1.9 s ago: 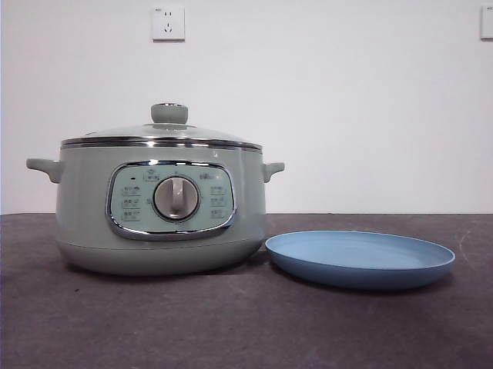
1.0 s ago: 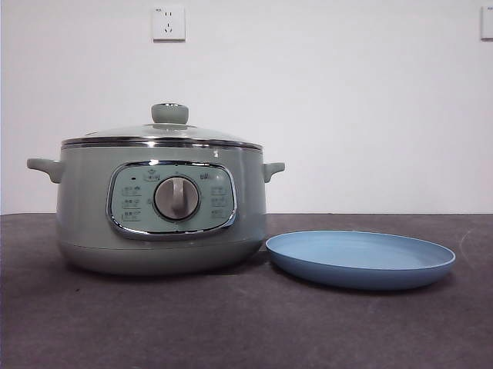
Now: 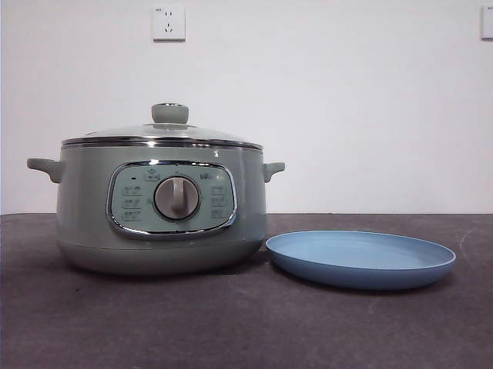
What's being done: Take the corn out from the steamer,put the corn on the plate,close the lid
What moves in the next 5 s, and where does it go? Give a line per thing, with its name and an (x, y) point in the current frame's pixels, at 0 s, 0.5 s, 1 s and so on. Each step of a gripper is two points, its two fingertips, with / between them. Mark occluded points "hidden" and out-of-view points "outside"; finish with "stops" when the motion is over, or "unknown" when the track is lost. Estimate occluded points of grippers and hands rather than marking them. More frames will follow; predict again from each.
glass lid with green knob: (163, 132) (163, 132) (163, 132) (163, 132) (163, 132) (163, 132) (158, 108) (140, 32) hidden hidden hidden
left gripper: outside outside (132, 70)/(177, 50) (155, 117)/(198, 113) (161, 124)/(196, 122) (164, 123)/(191, 121) (164, 121)/(191, 118) outside outside outside outside
right gripper: outside outside outside outside outside outside outside outside outside (212, 0)/(254, 50) (154, 87)/(214, 114)

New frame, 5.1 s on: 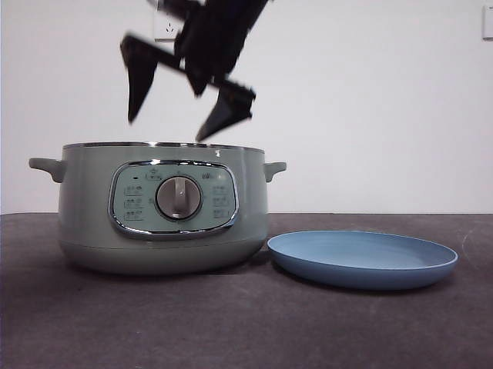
glass lid with green knob: hidden hidden hidden hidden hidden hidden hidden hidden (114, 8) (144, 63) (164, 111)
yellow corn cob: hidden hidden hidden (268, 75) (353, 90) (369, 216) (375, 248) stops
left gripper: outside outside outside outside outside outside outside outside outside (156, 55)/(186, 53) (168, 93)/(197, 91)
right gripper: (130, 123)/(198, 140) (119, 188)/(188, 196) (125, 213)/(171, 214) (237, 91)/(267, 93) (318, 105)/(348, 107) (332, 223)/(368, 219) (325, 252)/(378, 249) (343, 141)/(405, 152) outside outside outside

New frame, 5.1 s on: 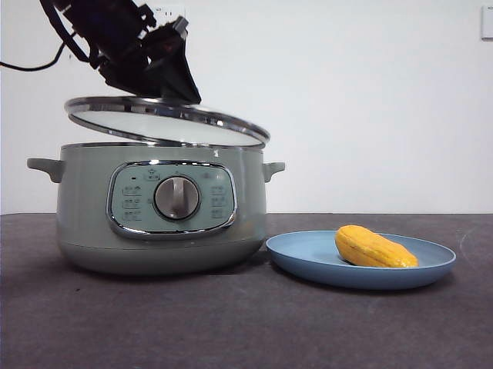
glass lid with green knob: (167, 120) (164, 127) (151, 128) (153, 128) (161, 128) stops
left gripper: (171, 103)/(200, 101) (165, 116)/(194, 114) (152, 119)/(180, 118) (155, 119)/(182, 117) (163, 118)/(191, 117) (165, 122)/(193, 120) (161, 122)/(194, 120) (156, 121)/(193, 119) (149, 97)/(187, 91) (144, 65)/(180, 54) outside

